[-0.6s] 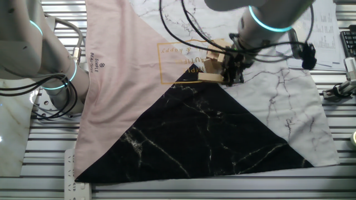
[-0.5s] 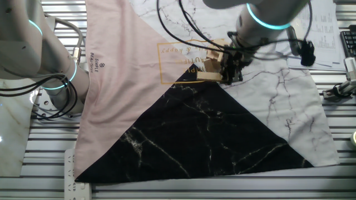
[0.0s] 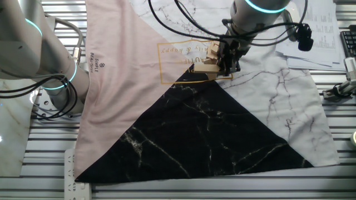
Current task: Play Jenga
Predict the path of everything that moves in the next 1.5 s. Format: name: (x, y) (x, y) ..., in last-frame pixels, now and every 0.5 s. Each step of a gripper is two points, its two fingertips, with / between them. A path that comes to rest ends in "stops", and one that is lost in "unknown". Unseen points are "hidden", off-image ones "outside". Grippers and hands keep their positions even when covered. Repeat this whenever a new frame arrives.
light wooden Jenga block: (206, 68) (204, 63) (204, 70) (203, 77)
gripper: (219, 68)/(220, 73) (216, 61)/(217, 66) (216, 60)/(217, 67) (216, 56)/(218, 68)

